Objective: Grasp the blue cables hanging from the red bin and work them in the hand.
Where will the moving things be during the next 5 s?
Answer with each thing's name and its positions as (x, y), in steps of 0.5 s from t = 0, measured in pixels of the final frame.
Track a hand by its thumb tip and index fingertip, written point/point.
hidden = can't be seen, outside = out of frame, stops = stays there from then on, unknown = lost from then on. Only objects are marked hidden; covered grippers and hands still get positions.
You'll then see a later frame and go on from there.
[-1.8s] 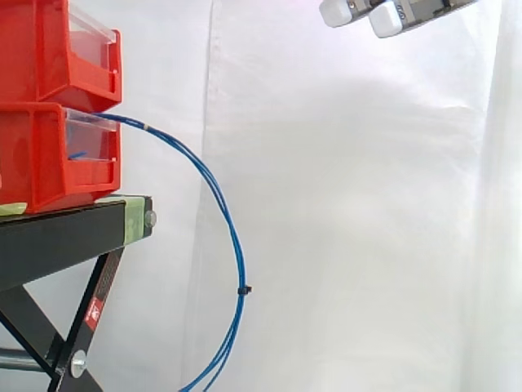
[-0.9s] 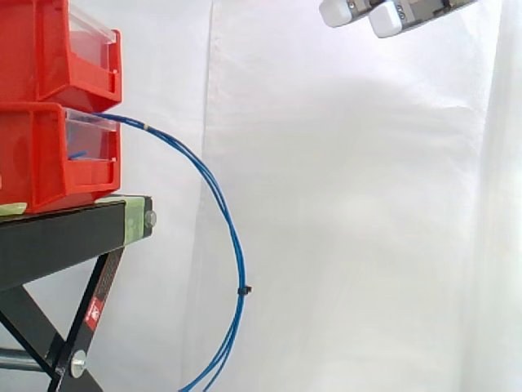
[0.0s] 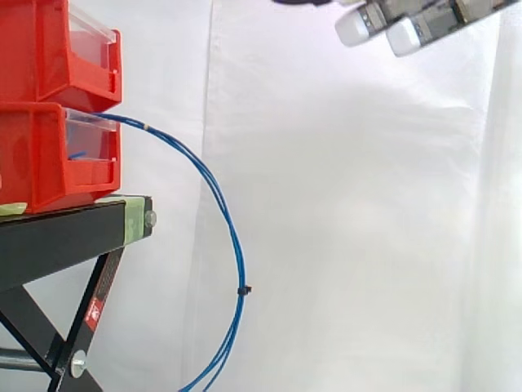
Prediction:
blue cable bundle: (231, 227) (231, 227) (231, 227) (229, 228) (233, 225) (231, 227) (227, 231) (243, 220) (283, 186) (304, 164) (309, 155)
five-fingered robot hand: outside (493, 23)/(344, 171) (492, 135)/(352, 229) (379, 155)/(255, 240) (325, 116)/(232, 194) (309, 122)/(229, 189) (247, 130)/(172, 201) (223, 130)/(145, 214) (234, 106)/(154, 200) (248, 91)/(179, 186) (261, 91)/(209, 182)

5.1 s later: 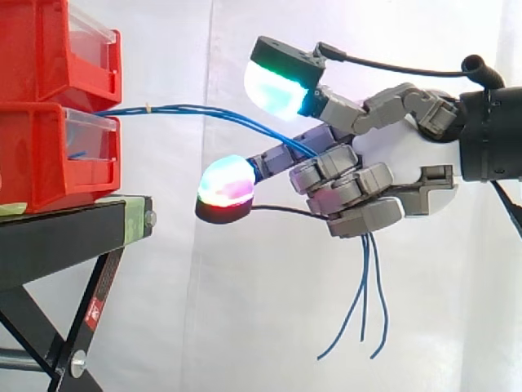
blue cable bundle: (310, 154) (309, 154) (304, 161) (285, 178) (284, 175) (287, 169) (284, 151) (282, 140) (280, 129) (278, 120) (279, 111)
five-fingered robot hand: (263, 91)/(214, 181) (259, 92)/(225, 170) (243, 108)/(222, 173) (206, 114)/(188, 175) (212, 108)/(196, 169) (229, 119)/(217, 172) (231, 105)/(218, 155) (228, 97)/(217, 145) (225, 89)/(215, 135) (224, 82)/(215, 127) (224, 75)/(218, 115)

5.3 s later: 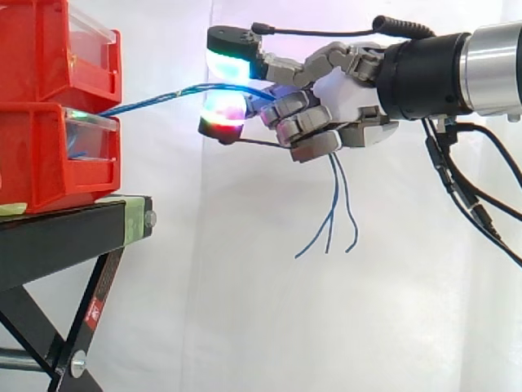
blue cable bundle: (279, 102) (280, 101) (286, 105) (289, 102) (290, 99) (285, 86) (293, 83) (295, 71) (292, 73) (289, 76) (287, 80)
five-fingered robot hand: (223, 69)/(222, 104) (222, 73)/(225, 102) (225, 71)/(232, 108) (227, 74)/(235, 109) (229, 78)/(238, 107) (223, 65)/(232, 95) (232, 64)/(237, 96) (234, 51)/(235, 84) (233, 53)/(229, 88) (230, 55)/(225, 91) (229, 63)/(222, 97)

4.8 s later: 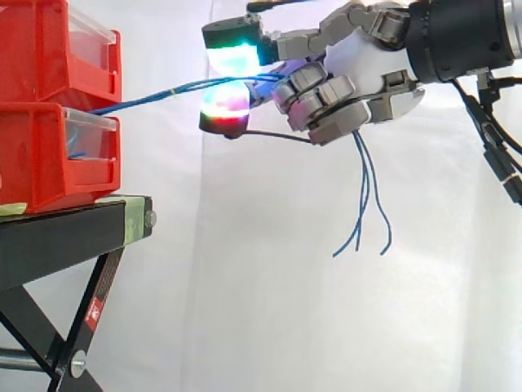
blue cable bundle: (288, 79) (286, 82) (284, 80) (284, 81) (285, 81) (285, 76) (286, 78) (288, 80) (290, 73) (291, 65) (290, 63)
five-fingered robot hand: (230, 60)/(223, 96) (228, 66)/(221, 100) (230, 63)/(219, 98) (232, 67)/(216, 99) (231, 65)/(210, 98) (225, 47)/(205, 93) (230, 55)/(211, 95) (234, 64)/(217, 97) (238, 53)/(225, 89) (242, 35)/(231, 81) (244, 20)/(230, 81)

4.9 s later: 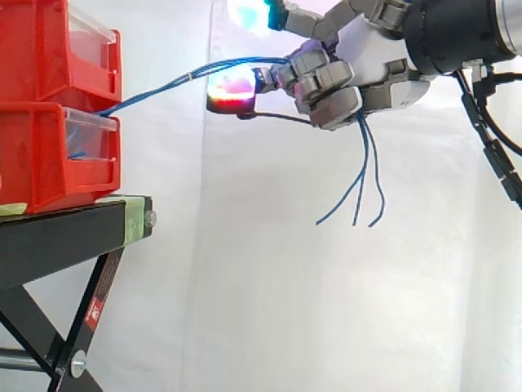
blue cable bundle: (290, 62) (292, 69) (289, 63) (287, 58) (290, 45) (285, 33) (280, 23) (280, 22) (278, 16) (274, 6) (291, 26)
five-fingered robot hand: (245, 13)/(230, 79) (243, 47)/(231, 87) (242, 45)/(227, 80) (238, 28)/(223, 76) (247, 33)/(233, 65) (245, 26)/(229, 50) (234, 8)/(222, 41) (234, 7)/(220, 41) (235, 3)/(217, 35) (235, 0)/(216, 21) (245, 12)/(231, 47)

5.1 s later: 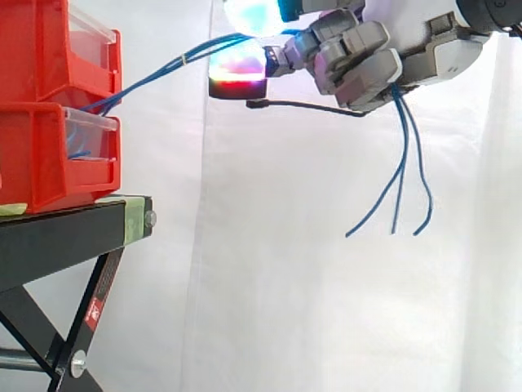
blue cable bundle: (298, 33) (300, 37) (290, 24) (286, 17) (283, 12) (279, 4) (280, 4) (281, 3) (279, 2) (288, 2) (288, 2)
five-fingered robot hand: (249, 16)/(236, 58) (250, 19)/(239, 63) (241, 5)/(230, 50) (240, 8)/(226, 42) (240, 9)/(223, 34) (237, 0)/(220, 21) (238, 0)/(221, 21) (239, 0)/(223, 20) (237, 0)/(221, 16) (241, 0)/(226, 23) (240, 0)/(225, 23)

